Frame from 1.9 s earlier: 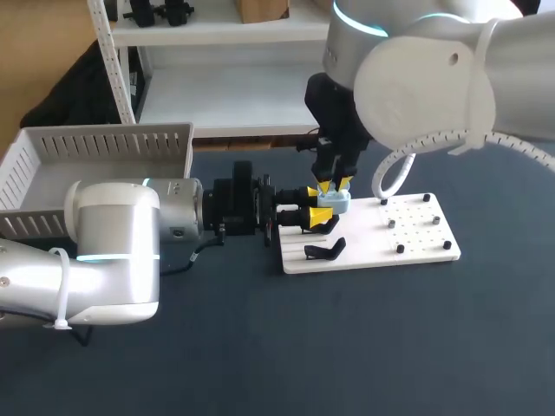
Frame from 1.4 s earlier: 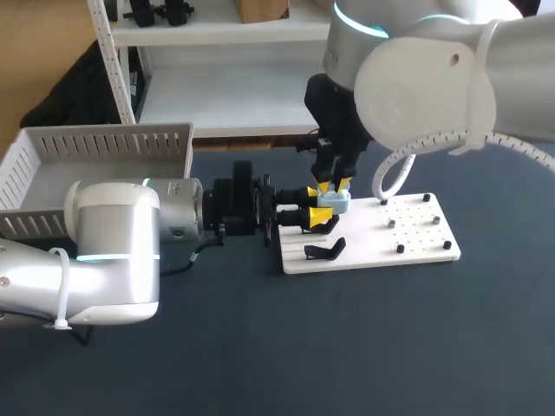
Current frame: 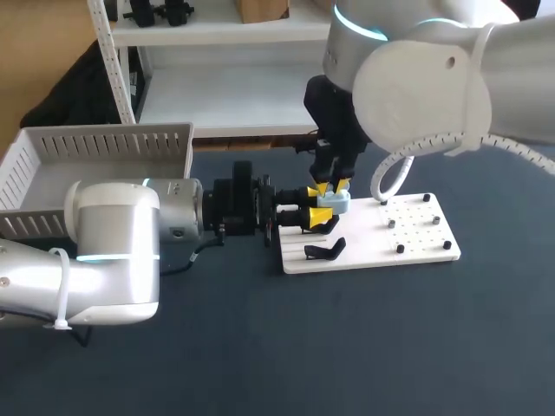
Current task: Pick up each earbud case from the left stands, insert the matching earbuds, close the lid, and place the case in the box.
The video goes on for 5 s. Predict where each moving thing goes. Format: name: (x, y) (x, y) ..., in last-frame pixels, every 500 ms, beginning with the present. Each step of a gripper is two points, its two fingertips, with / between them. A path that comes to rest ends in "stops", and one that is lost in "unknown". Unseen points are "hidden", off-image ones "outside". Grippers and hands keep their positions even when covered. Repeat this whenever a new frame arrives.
light blue earbud case: (334, 197) (334, 197) (334, 197) (334, 197) (334, 197) (334, 197) (334, 197) (334, 197) (334, 198) (303, 184) (219, 152)
robot's left gripper: (330, 200)/(331, 210) (330, 200)/(331, 210) (330, 200)/(331, 210) (330, 200)/(331, 210) (330, 200)/(331, 210) (330, 200)/(331, 210) (330, 200)/(331, 210) (330, 200)/(331, 210) (330, 200)/(331, 210) (315, 186)/(317, 196) (206, 146)/(209, 156)
robot's right gripper: (324, 192)/(333, 190) (325, 192)/(334, 190) (315, 184)/(341, 180) (334, 160)/(386, 158) (335, 174)/(386, 172) (337, 181)/(388, 178) (338, 163)/(389, 162) (339, 174)/(389, 173) (343, 184)/(393, 183) (355, 148)/(405, 151) (373, 154)/(421, 159)

